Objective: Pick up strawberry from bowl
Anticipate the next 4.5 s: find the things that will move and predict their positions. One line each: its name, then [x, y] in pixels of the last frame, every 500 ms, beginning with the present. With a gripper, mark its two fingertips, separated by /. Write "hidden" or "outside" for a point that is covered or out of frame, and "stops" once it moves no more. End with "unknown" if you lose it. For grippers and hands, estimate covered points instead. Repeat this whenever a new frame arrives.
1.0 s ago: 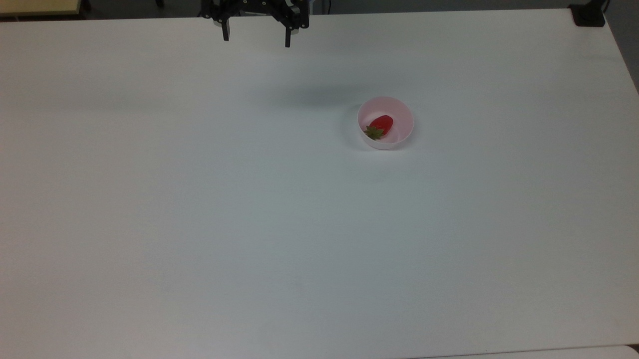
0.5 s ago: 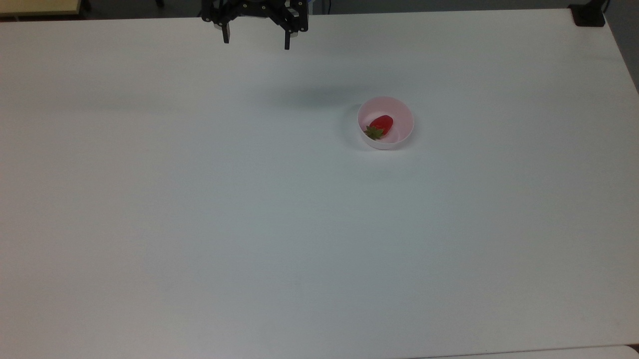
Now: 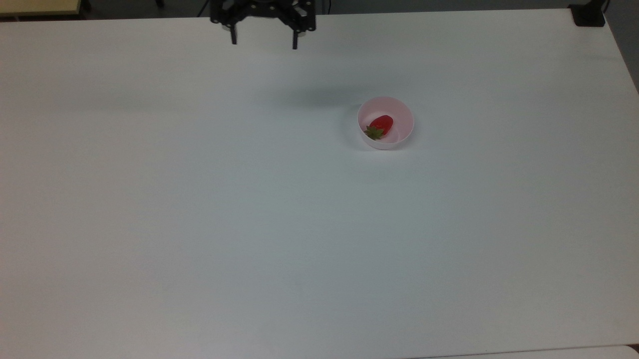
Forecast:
red strawberry with green leaves: [379, 127] [379, 127] [379, 127] [379, 127] [379, 127] [383, 127] [380, 122] [342, 135] [297, 162] [289, 171]
gripper: [241, 41]/[295, 46] [318, 49]/[366, 50] [346, 90]/[388, 97] [371, 111]/[404, 119] [371, 123]/[401, 131] [375, 132]/[395, 137] [378, 124]/[397, 128] [335, 130]/[356, 133] [286, 167]/[306, 170] [265, 164]/[305, 170]

